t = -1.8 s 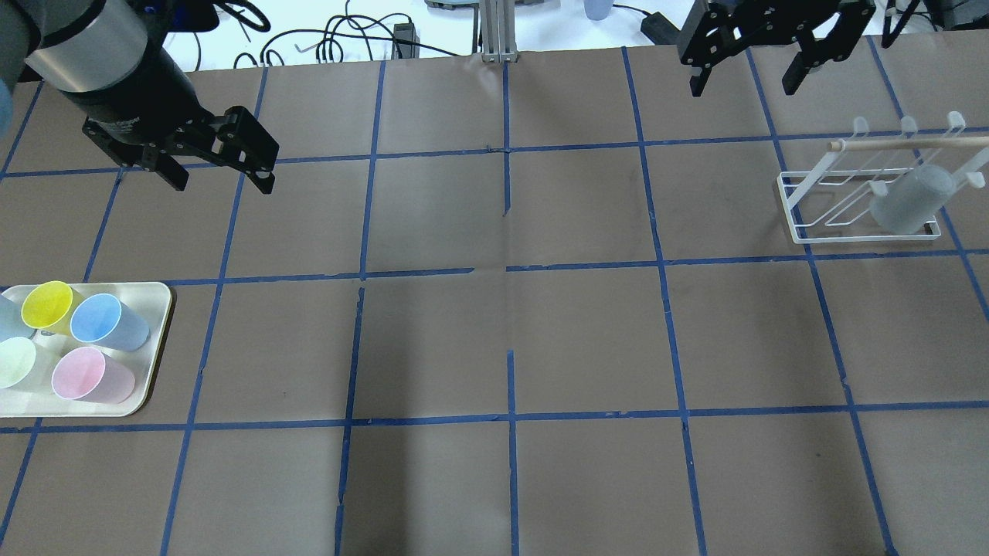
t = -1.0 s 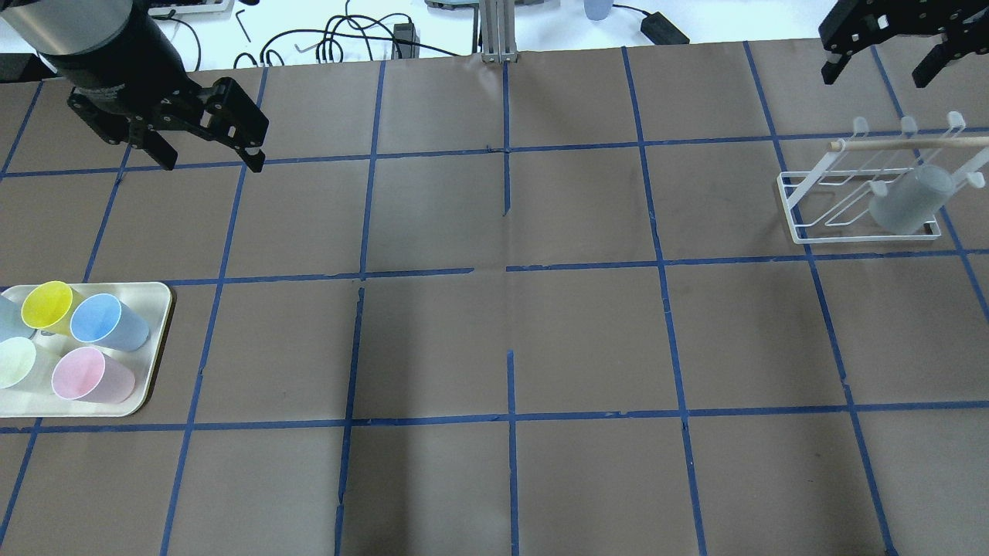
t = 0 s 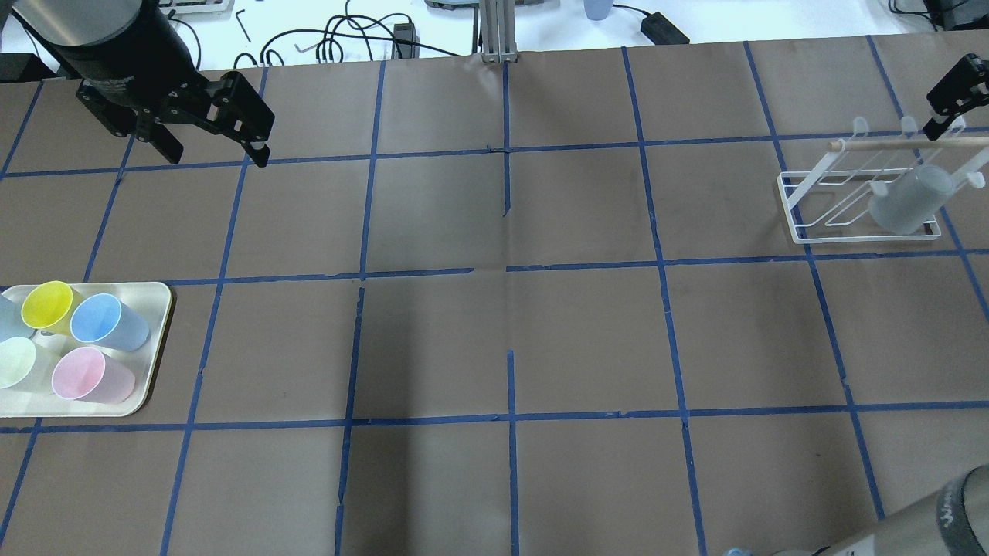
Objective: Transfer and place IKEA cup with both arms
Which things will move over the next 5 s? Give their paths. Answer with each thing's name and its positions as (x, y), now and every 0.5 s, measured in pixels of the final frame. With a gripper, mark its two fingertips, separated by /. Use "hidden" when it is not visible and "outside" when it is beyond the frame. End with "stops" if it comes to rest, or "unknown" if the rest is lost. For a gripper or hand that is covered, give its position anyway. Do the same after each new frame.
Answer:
robot's right gripper: (931, 135)/outside (932, 164)/outside (920, 181)/(981, 178) (913, 183)/(973, 180) (909, 183)/(967, 181) (906, 185)/(961, 182) (901, 190)/(955, 188) (897, 193)/(950, 191) (893, 194)/(944, 192) stops

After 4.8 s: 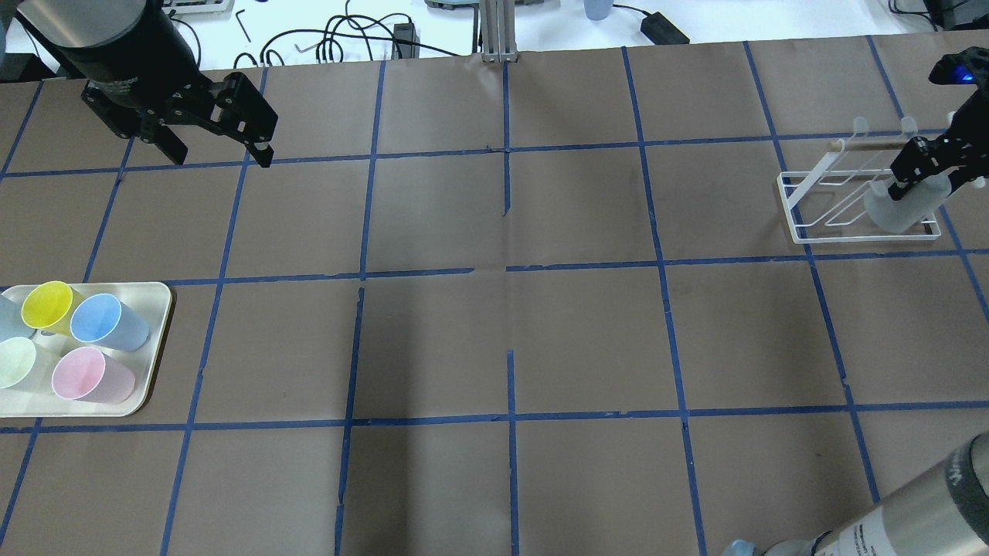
pale grey cup: (907, 201) (915, 194) (922, 180) (929, 165) (922, 149) (811, 127) (701, 106) (625, 80) (553, 54) (519, 48) (503, 51)
robot's left gripper: (187, 160)/(266, 161) (187, 160)/(266, 161) (187, 160)/(266, 161) (187, 160)/(266, 161) (193, 160)/(271, 159) (231, 174)/(298, 157) (315, 158)/(341, 101) (381, 147)/(378, 78) (453, 132)/(437, 57) (469, 125)/(448, 51) (490, 123)/(470, 53)
robot's right gripper: (895, 195)/(938, 193) (903, 189)/(947, 187) (923, 178)/(969, 176) (949, 162)/outside (913, 134)/(957, 142) (811, 104)/(843, 127) (697, 84)/(725, 119) (603, 34)/(625, 88) (542, 17)/(563, 78) (510, 19)/(533, 82) (490, 21)/(514, 84)

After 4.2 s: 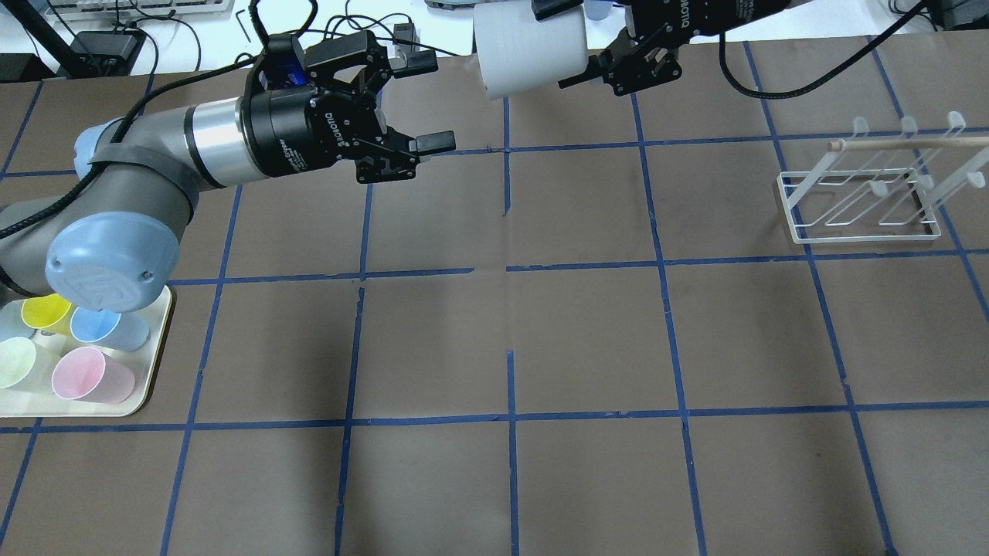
pale grey cup: (530, 46) (514, 49) (498, 52) (486, 54) (489, 52) (490, 57) (486, 69) (424, 129) (331, 206) hidden hidden
robot's left gripper: (459, 133)/(442, 59) (478, 122)/(457, 50) (494, 118)/(477, 57) (497, 102)/(487, 61) (496, 84)/(495, 77) (495, 80)/(494, 76) (487, 99)/(487, 96) (418, 154)/(419, 151) (315, 223)/(317, 221) (203, 274)/(206, 273) (56, 305)/(59, 305)
robot's right gripper: (532, 14)/(553, 77) (501, 22)/(524, 85) (488, 21)/(512, 85) (487, 22)/(511, 86) (487, 23)/(511, 86) (493, 0)/(525, 88) outside/(587, 59) (663, 63)/(720, 109) (743, 119)/(828, 133) (704, 153)/(790, 155) (690, 169)/(774, 172)

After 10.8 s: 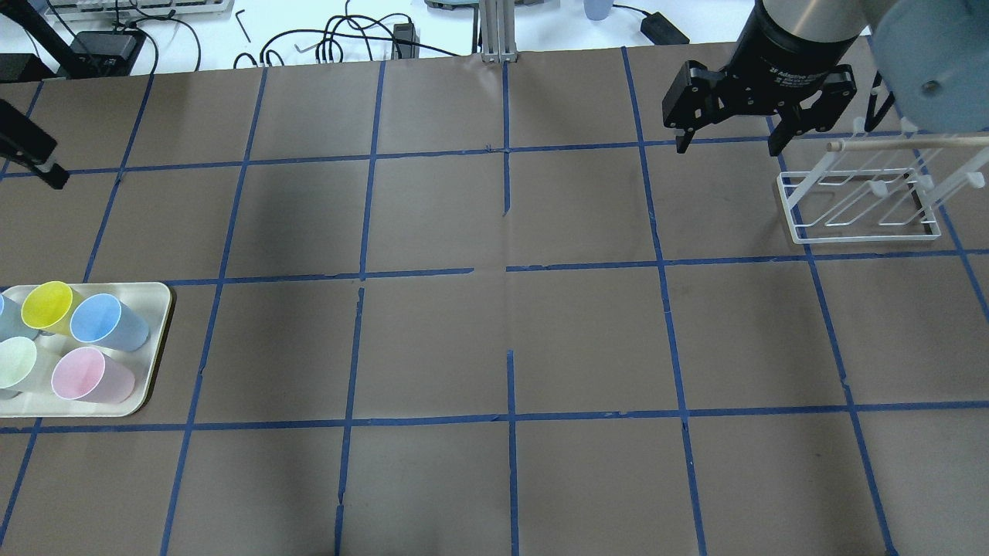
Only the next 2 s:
robot's left gripper: outside/(70, 182) (152, 161)/(231, 161) (207, 173)/(287, 172) (208, 163)/(288, 161) (199, 165)/(279, 162)

